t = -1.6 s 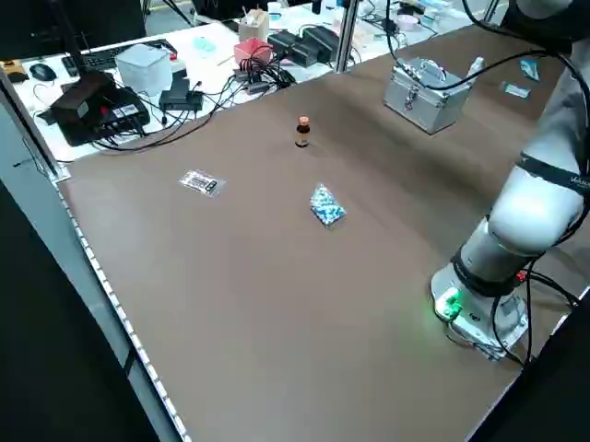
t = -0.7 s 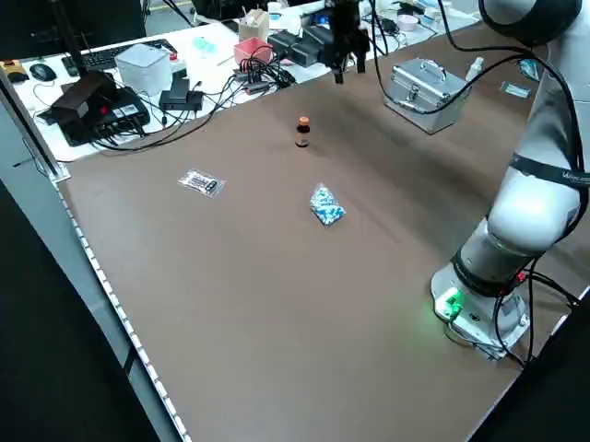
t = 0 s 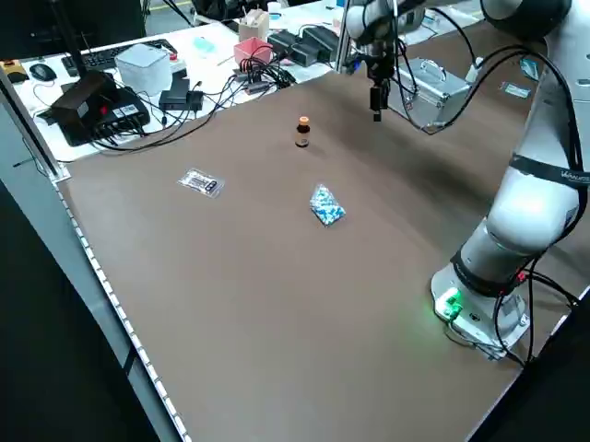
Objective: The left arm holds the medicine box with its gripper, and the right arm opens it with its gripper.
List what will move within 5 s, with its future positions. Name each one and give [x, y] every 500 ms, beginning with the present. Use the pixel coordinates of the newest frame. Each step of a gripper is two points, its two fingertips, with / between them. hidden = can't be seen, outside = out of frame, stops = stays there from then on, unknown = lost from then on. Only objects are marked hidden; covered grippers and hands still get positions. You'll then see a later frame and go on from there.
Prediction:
black robot gripper: [377, 121]/[383, 109] [388, 123]/[386, 110] [398, 120]/[394, 107] [406, 109]/[408, 97] [417, 102]/[420, 91] [423, 103]/[426, 92] [423, 105]/[428, 94] [417, 104]/[425, 93] [412, 103]/[422, 92] stops

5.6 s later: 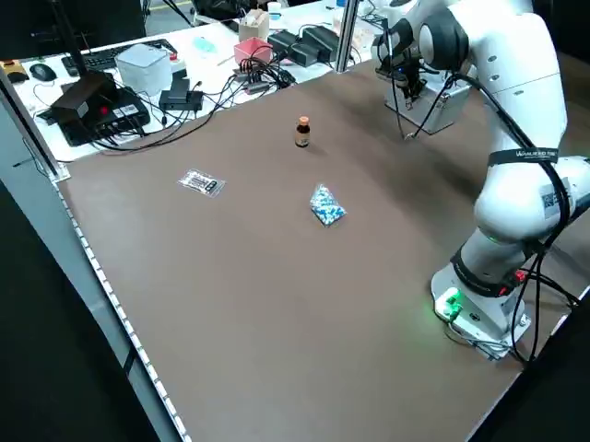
silver metal medicine box: [427, 96] [428, 94] [428, 91] [430, 88] [432, 85] [434, 83] stops
black robot gripper: [410, 102]/[421, 92] [410, 102]/[421, 91] [410, 101]/[421, 91] [410, 101]/[421, 90] [410, 101]/[421, 91] [410, 101]/[421, 91] [410, 101]/[421, 91] [410, 101]/[421, 92] [406, 99]/[418, 99] [401, 91]/[411, 92] [394, 76]/[402, 68]

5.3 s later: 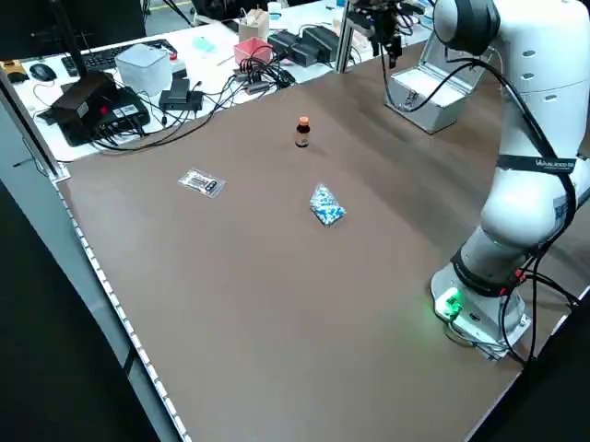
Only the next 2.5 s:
black robot gripper: [391, 68]/[397, 56] [359, 63]/[369, 50] [327, 58]/[341, 44] [299, 52]/[315, 38] [312, 36]/[330, 22] [324, 20]/[343, 8]

